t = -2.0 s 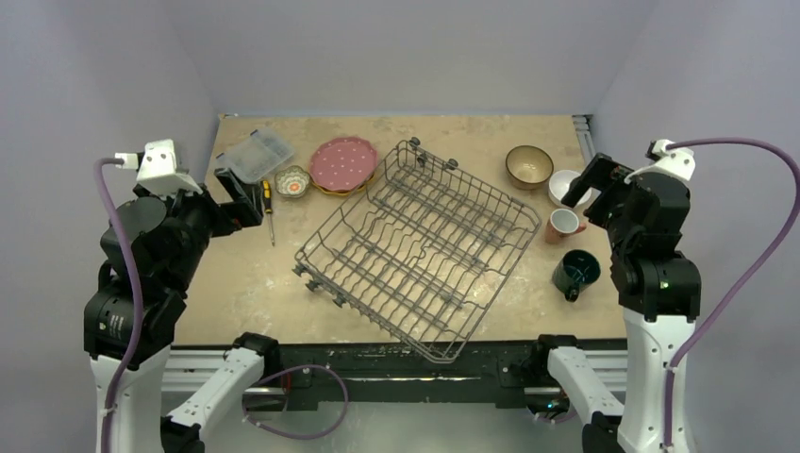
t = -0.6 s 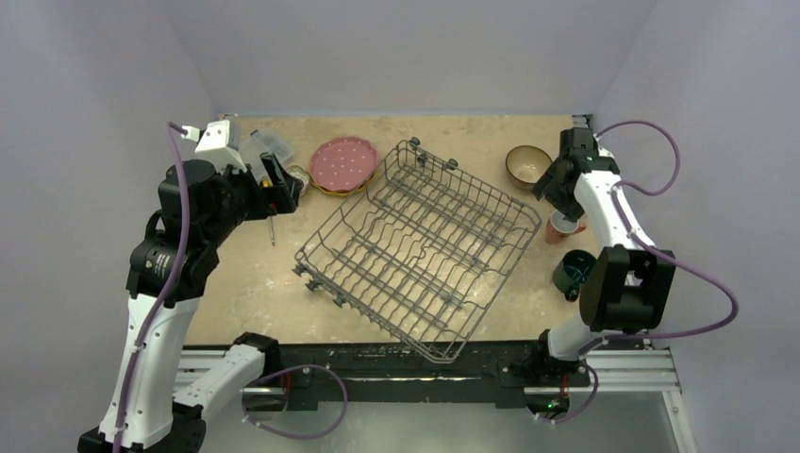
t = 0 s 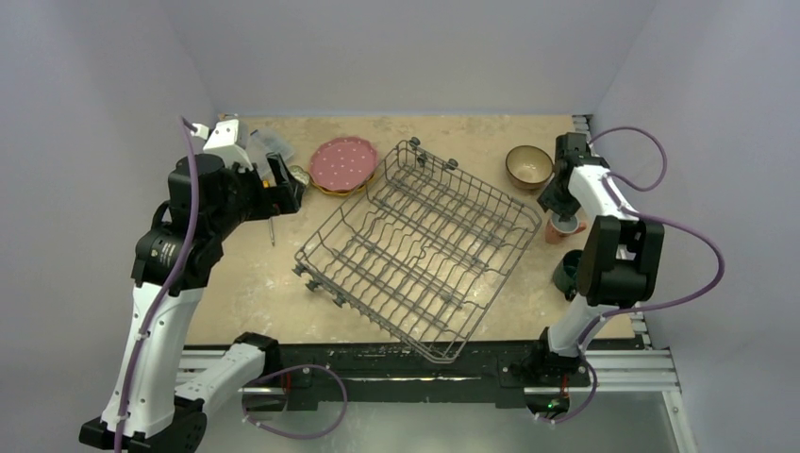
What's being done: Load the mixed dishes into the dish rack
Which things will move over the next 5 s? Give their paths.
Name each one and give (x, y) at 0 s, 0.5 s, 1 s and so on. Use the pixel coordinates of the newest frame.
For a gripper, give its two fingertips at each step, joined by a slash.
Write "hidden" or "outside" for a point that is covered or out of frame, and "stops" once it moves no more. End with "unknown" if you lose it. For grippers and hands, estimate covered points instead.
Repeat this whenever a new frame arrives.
pink mug: (562, 226) (562, 226) (580, 209) (515, 192) (481, 194) (477, 204) (480, 207) (480, 211) (478, 214) (453, 232) (438, 266)
robot's left gripper: (263, 192)/(303, 186) (264, 191)/(304, 186) (277, 195)/(314, 188) (345, 224)/(366, 211) (429, 234)/(448, 223) (457, 220)/(472, 211) (464, 222)/(476, 213) (469, 218)/(479, 207) (473, 214)/(479, 207) (434, 223)/(451, 225) (428, 255)/(444, 272)
robot's right gripper: (548, 211)/(559, 218) (551, 220)/(553, 221) (571, 199)/(571, 199) (498, 172)/(498, 172) (481, 202)/(481, 202) (481, 204)/(481, 204) (483, 210)/(483, 210) (484, 215)/(484, 215) (484, 218)/(485, 217) (481, 226)/(493, 223) (488, 225)/(511, 231)

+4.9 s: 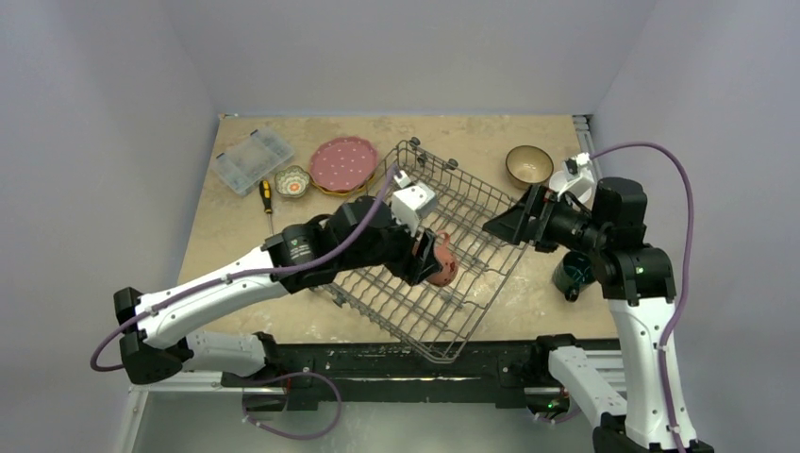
pink mug: (438, 263) (441, 291) (432, 317) (420, 331) (419, 333) (418, 332) stops
robot's left gripper: (424, 250)/(440, 265) (438, 280)/(451, 300) (430, 302)/(442, 322) (420, 317)/(431, 337) (423, 319)/(436, 338) (412, 313)/(434, 345) (401, 286)/(429, 320) (352, 247)/(388, 273) (311, 249)/(345, 277) (307, 246)/(339, 277) (307, 244)/(342, 270)
robot's right gripper: (485, 226)/(507, 231) (523, 214)/(554, 219) (533, 215)/(565, 223) (529, 218)/(560, 227) (527, 221)/(559, 230) (524, 224)/(555, 233) (520, 226)/(550, 236) (535, 222)/(567, 241) (558, 257)/(577, 271) (555, 262)/(565, 268) (560, 264)/(560, 265)

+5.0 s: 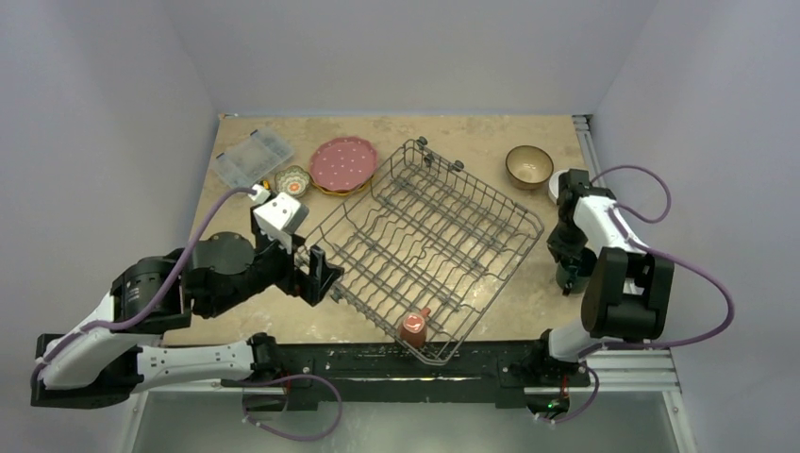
dark green mug: (576, 269) (600, 233) (524, 235) (448, 238) (446, 225) (448, 221) (451, 212) (451, 203) (449, 201) (450, 203) (457, 195)
robot's left gripper: (308, 242)/(344, 269) (345, 224)/(385, 246) (374, 246)/(408, 248) (401, 258)/(424, 242) (430, 238)/(444, 220) (437, 231)/(446, 212) (439, 227)/(449, 213) (440, 208)/(445, 194) (433, 212)/(438, 194) (419, 220)/(422, 203) (433, 207)/(439, 193)
robot's right gripper: (561, 263)/(562, 263) (589, 216)/(589, 216) (473, 204)/(473, 205) (438, 228)/(438, 228) (444, 220)/(444, 221) (447, 216)/(447, 217) (448, 216)/(448, 216) (438, 208)/(437, 209) (433, 205)/(433, 205) (438, 202)/(438, 204) (444, 182)/(444, 183)

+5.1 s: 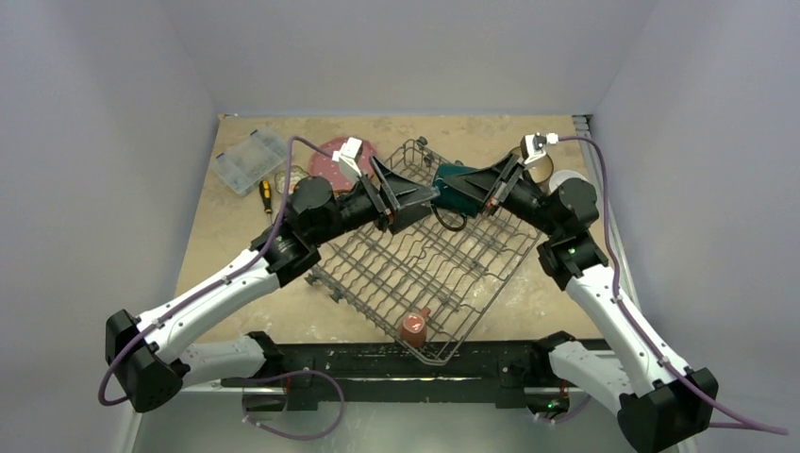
dark green mug: (459, 191) (454, 183) (442, 185) (432, 186) (432, 181) (432, 176) (429, 173) (424, 174) (419, 175) stops
robot's left gripper: (430, 209)/(437, 192) (436, 214)/(442, 202) (460, 210)/(461, 209) (419, 208)/(421, 207) (395, 210)/(398, 209) (410, 198)/(412, 197) (421, 193)/(424, 192) (417, 189)/(420, 188) (406, 188)/(436, 180) (370, 205)/(406, 193) (313, 261)/(346, 247)
robot's right gripper: (444, 181)/(444, 182) (442, 172)/(442, 173) (447, 173)/(447, 175) (454, 197)/(477, 207) (517, 179)/(556, 192) (543, 166)/(586, 182) (550, 159)/(596, 173) (547, 159)/(594, 173) (548, 173)/(592, 188) (495, 214)/(531, 224) (464, 198)/(496, 207)

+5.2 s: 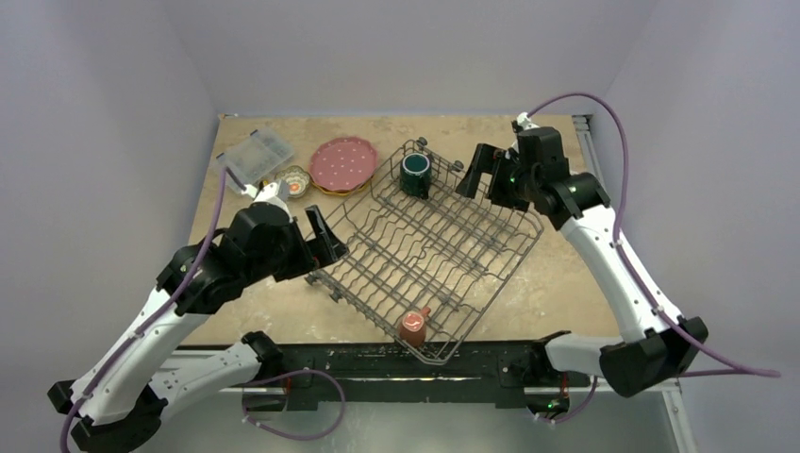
white bowl: hidden (569, 189) (569, 189) (565, 188) (550, 191) (497, 205) (444, 219) (426, 228) (425, 232) stops
robot's left gripper: (312, 263)/(347, 250) (335, 231)/(374, 231) (335, 206)/(373, 222) (318, 207)/(355, 229) (313, 194)/(354, 210) (365, 224)/(400, 219) (387, 234)/(405, 215) (409, 220)/(426, 203) (412, 232)/(428, 219) (413, 236)/(430, 229) (409, 237)/(429, 232)
robot's right gripper: (458, 189)/(492, 198) (526, 164)/(555, 186) (563, 186)/(580, 207) (562, 199)/(572, 212) (577, 207)/(577, 207) (504, 169)/(504, 169) (434, 231)/(435, 231) (424, 240)/(424, 240) (425, 241)/(425, 242) (425, 245)/(425, 245) (424, 248)/(428, 249)

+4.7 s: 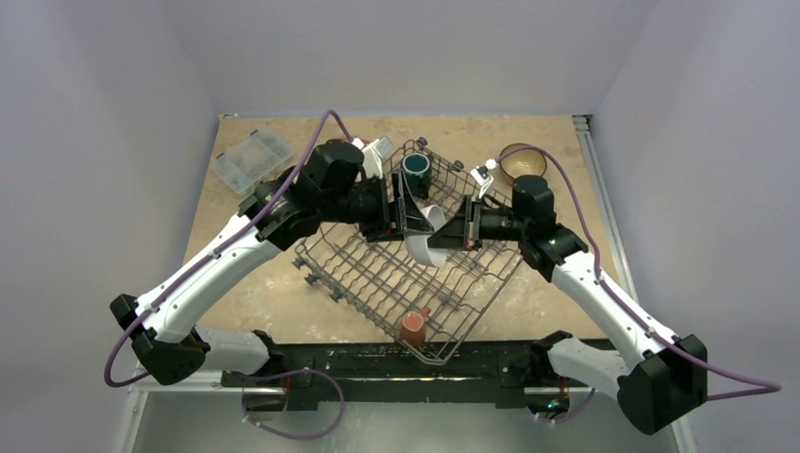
white bowl: (426, 235) (418, 233) (377, 238) (352, 247) (335, 256) (336, 262) (343, 266) stops
robot's left gripper: (413, 236)/(431, 231) (403, 234)/(423, 229) (369, 234)/(392, 237) (337, 235)/(357, 245) (336, 247)/(354, 259) (332, 253)/(353, 268) (329, 255)/(360, 275) (300, 205)/(339, 200) (270, 224)/(291, 193) (291, 213)/(299, 183) (290, 218)/(292, 193)
robot's right gripper: (426, 245)/(426, 245) (422, 246)/(437, 250) (441, 243)/(466, 245) (447, 246)/(474, 248) (449, 251)/(476, 254) (450, 256)/(476, 260) (451, 259)/(476, 264) (451, 260)/(476, 265) (451, 242)/(477, 247) (466, 209)/(499, 214) (471, 210)/(506, 216)

